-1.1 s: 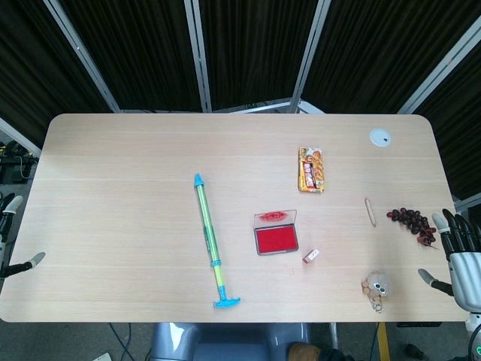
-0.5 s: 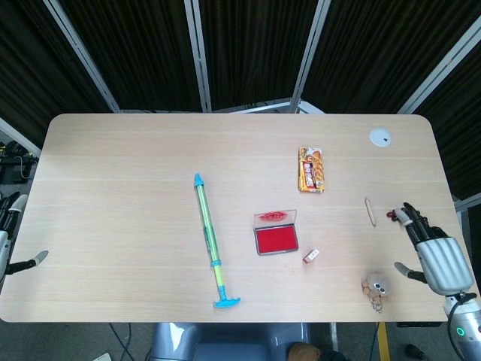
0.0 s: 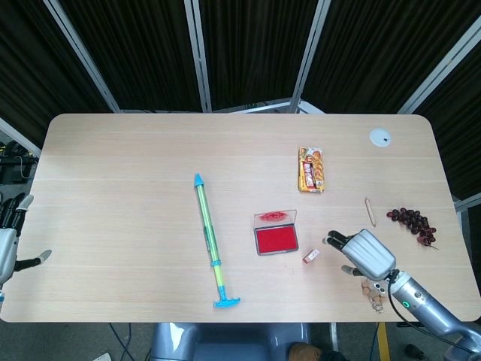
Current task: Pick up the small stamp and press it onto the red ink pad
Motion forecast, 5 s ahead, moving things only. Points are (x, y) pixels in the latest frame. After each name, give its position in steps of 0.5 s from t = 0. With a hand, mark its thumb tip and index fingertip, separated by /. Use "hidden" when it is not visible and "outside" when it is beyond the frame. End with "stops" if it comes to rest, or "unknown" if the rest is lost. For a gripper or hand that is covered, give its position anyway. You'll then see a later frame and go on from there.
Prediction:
small white and red stamp: (311, 256) (311, 256) (311, 256) (311, 256) (311, 256) (303, 251) (287, 240) (280, 238) (280, 240) (280, 241) (288, 249)
right robot hand: (342, 268)/(324, 241) (328, 265)/(311, 246) (319, 263)/(305, 248) (315, 261)/(303, 250) (311, 261)/(302, 251) (303, 255)/(295, 246) (286, 245)/(277, 233) (278, 242)/(270, 230) (277, 244)/(269, 233) (277, 245)/(269, 234) (286, 254)/(277, 243)

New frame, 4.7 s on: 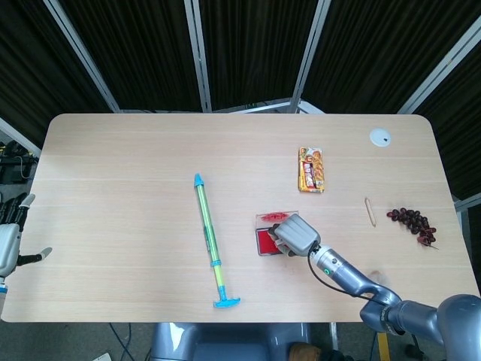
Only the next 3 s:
small white and red stamp: (281, 241) (293, 255) (301, 264) stops
right robot hand: (278, 246)/(270, 235) (291, 260)/(282, 248) (299, 269)/(290, 257) (301, 271)/(289, 258) (317, 271)/(306, 252) (352, 270)/(351, 236) (387, 270)/(396, 220)

